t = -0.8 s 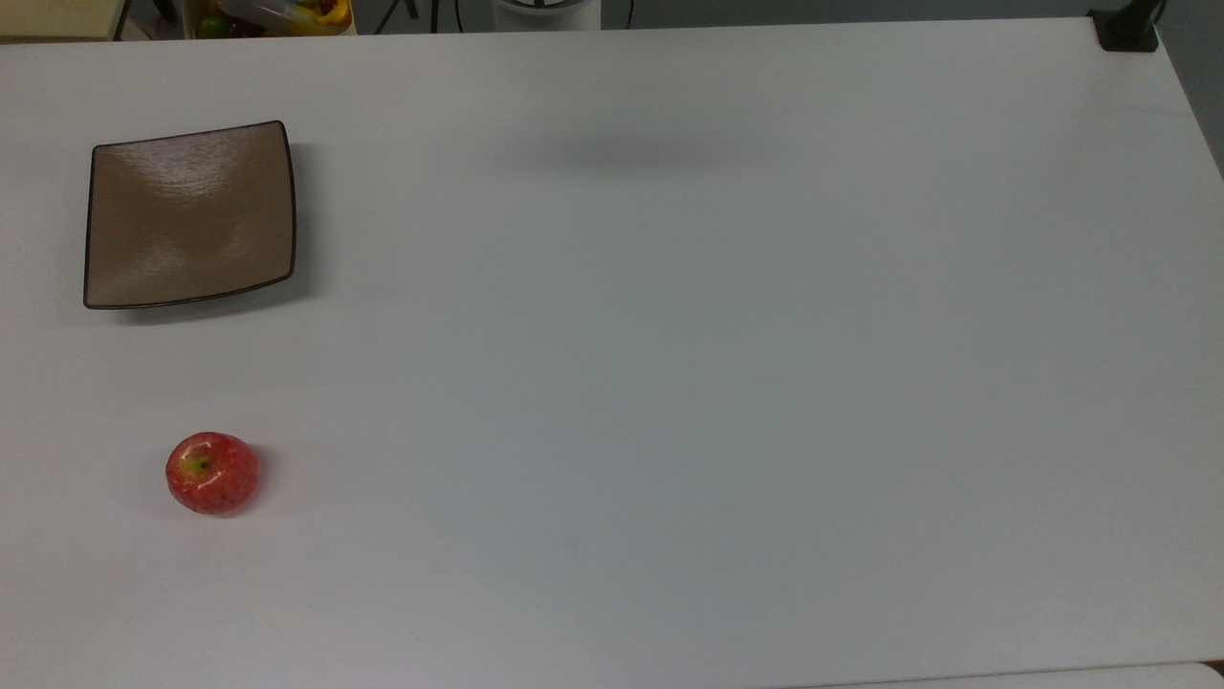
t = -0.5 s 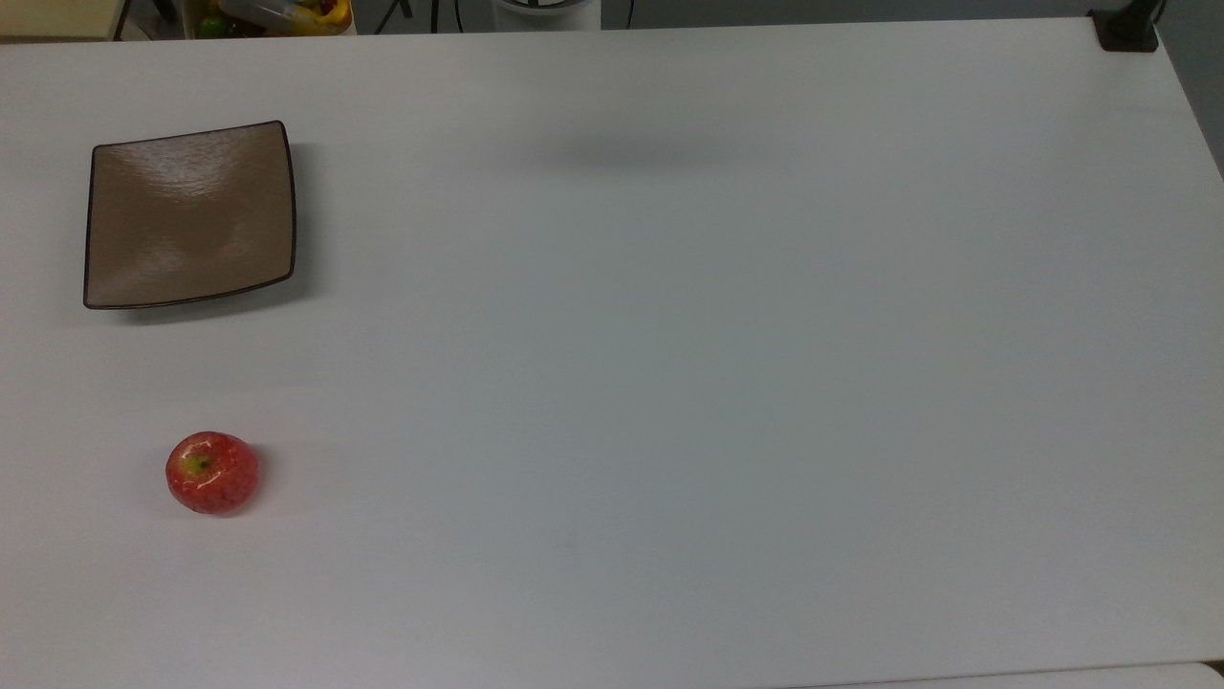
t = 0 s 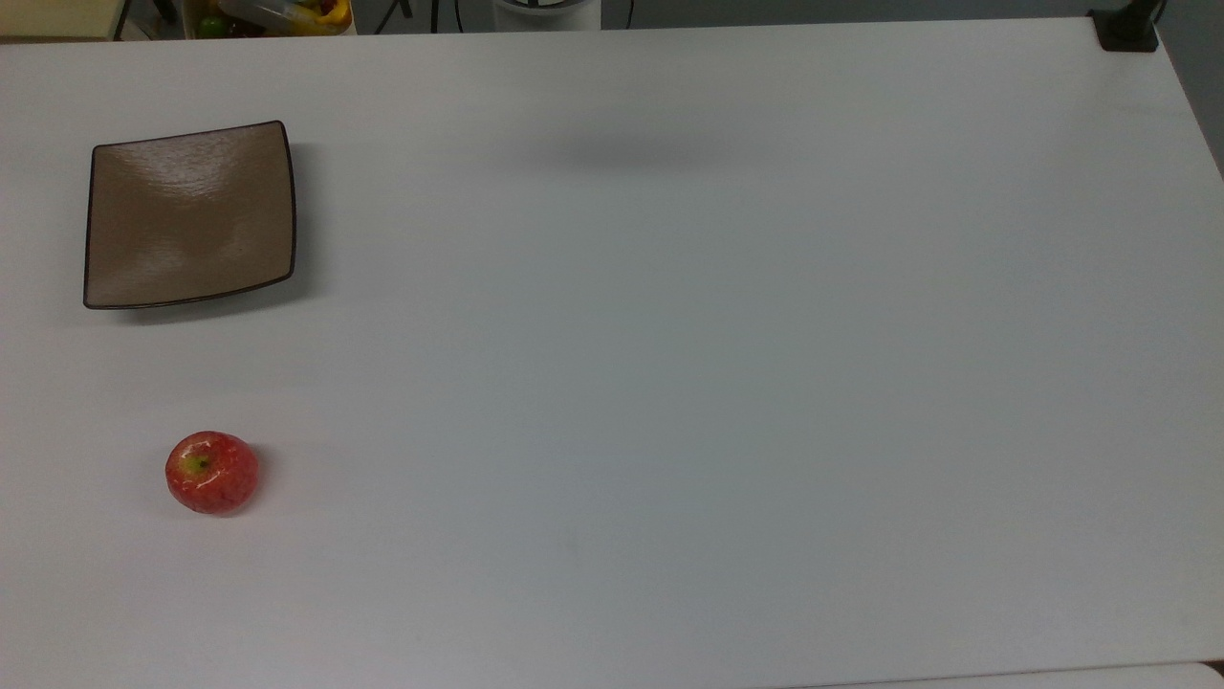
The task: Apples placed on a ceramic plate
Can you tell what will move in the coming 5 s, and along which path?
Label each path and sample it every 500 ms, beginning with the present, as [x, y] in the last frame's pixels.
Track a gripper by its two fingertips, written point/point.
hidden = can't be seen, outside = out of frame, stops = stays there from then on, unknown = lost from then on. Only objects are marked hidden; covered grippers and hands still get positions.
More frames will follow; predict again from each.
red apple: [212, 473] [212, 473] [212, 473] [212, 473] [212, 473] [212, 473] [212, 473] [210, 475] [196, 478] [149, 420] [172, 286]
gripper: [415, 10]/[528, 1] [418, 21]/[529, 3] [416, 61]/[524, 39] [300, 185]/[419, 175] [190, 306]/[311, 310] [149, 402]/[262, 411] [151, 445]/[254, 455] [154, 463]/[249, 470] [169, 472]/[242, 477] [102, 429]/[188, 443] [122, 262]/[212, 275]

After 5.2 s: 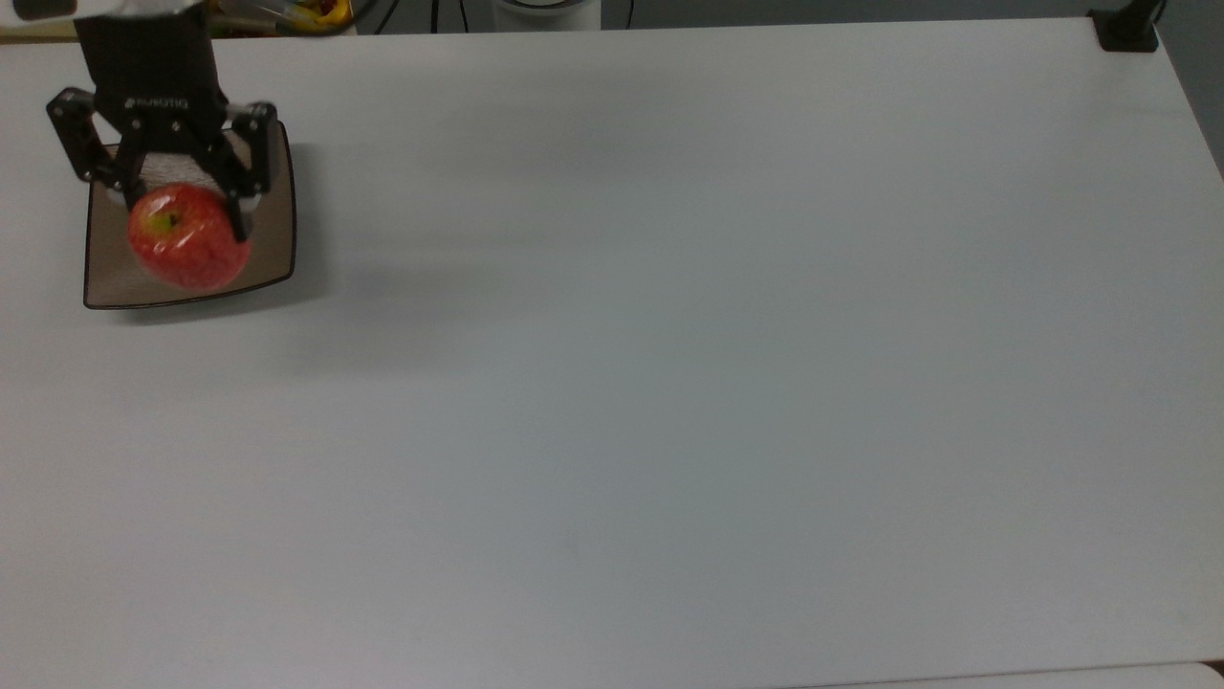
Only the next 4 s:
red apple: [189, 237] [169, 180] [167, 184] [190, 220] [206, 220] stops
gripper: [151, 225]/[239, 230] [102, 175]/[179, 155] [135, 198]/[200, 171] [166, 231]/[226, 208] [167, 233]/[239, 205] [131, 218]/[227, 195] [190, 80]/[298, 68] outside [475, 3]/[584, 6]

